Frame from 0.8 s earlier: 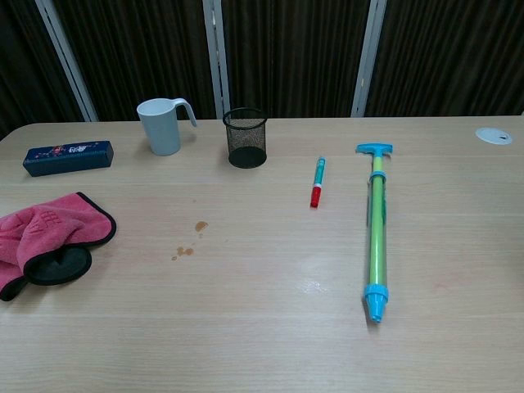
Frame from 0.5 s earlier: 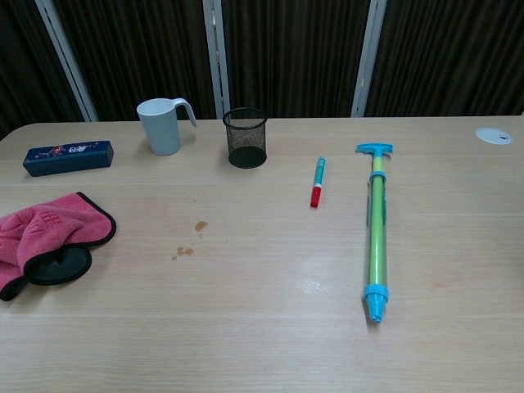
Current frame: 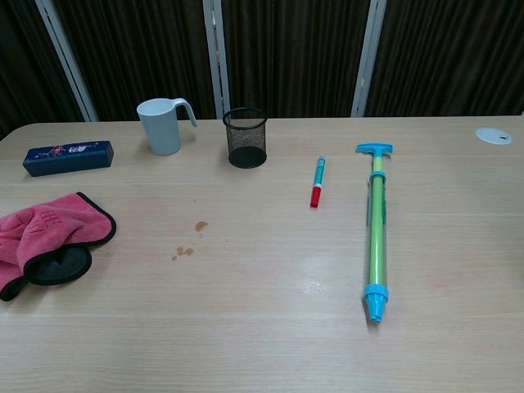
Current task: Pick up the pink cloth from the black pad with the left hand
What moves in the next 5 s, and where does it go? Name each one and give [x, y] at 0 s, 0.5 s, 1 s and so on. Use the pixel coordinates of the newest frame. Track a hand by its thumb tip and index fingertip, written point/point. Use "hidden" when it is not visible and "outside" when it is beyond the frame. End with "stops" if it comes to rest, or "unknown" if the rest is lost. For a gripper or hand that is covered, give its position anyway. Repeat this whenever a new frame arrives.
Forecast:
pink cloth with black trim: [49, 243] [49, 243] [49, 243] [51, 243] [66, 233] [135, 190] [212, 201] [229, 242] [183, 228] [146, 206] [181, 233]
left five-fingered robot hand: outside outside [0, 266]/[8, 188] [3, 264]/[29, 201] [27, 248]/[57, 202] [110, 196]/[126, 158] [188, 204]/[205, 167] [204, 245]/[224, 213] [160, 233]/[178, 203] [126, 212]/[141, 183] [160, 241]/[175, 210]

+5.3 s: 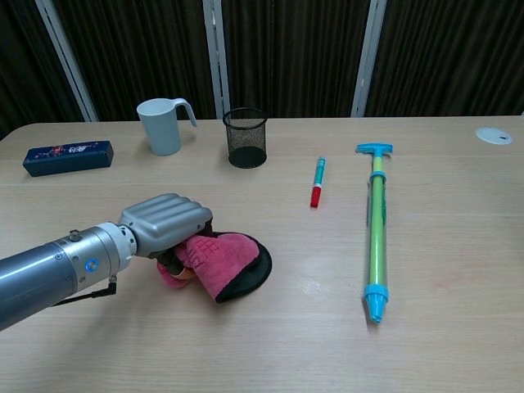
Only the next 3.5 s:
pink cloth with black trim: [215, 264] [182, 238] [150, 202] [222, 210] [231, 224] [125, 186] [93, 229] [91, 232]
left five-fingered robot hand: [193, 274]/[210, 241] [159, 249]/[175, 217] [134, 211]/[144, 182] [207, 218]/[216, 189] [211, 231]/[226, 198] [101, 191]/[121, 157] [33, 198]/[80, 119] outside

